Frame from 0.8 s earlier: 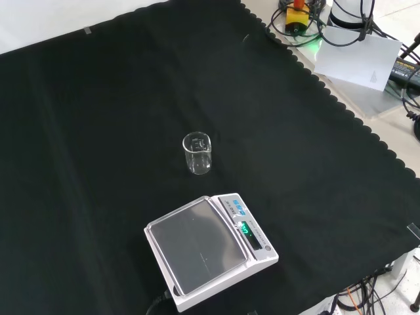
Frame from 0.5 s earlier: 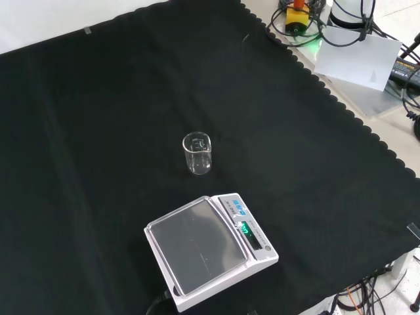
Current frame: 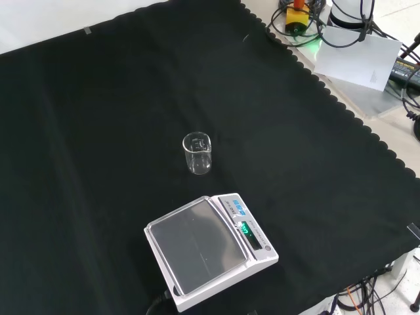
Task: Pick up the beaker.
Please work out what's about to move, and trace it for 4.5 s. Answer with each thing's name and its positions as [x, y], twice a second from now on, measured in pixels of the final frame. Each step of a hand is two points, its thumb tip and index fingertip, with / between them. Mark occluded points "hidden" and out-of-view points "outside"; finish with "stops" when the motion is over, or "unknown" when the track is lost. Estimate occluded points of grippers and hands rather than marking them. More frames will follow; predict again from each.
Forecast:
five-fingered robot hand: outside outside [224, 56]/[168, 46] [223, 81]/[166, 73] [219, 113]/[164, 113] [216, 132]/[161, 137] [216, 143]/[162, 152] [219, 149]/[168, 160] [218, 152]/[173, 165] [215, 153]/[180, 164]

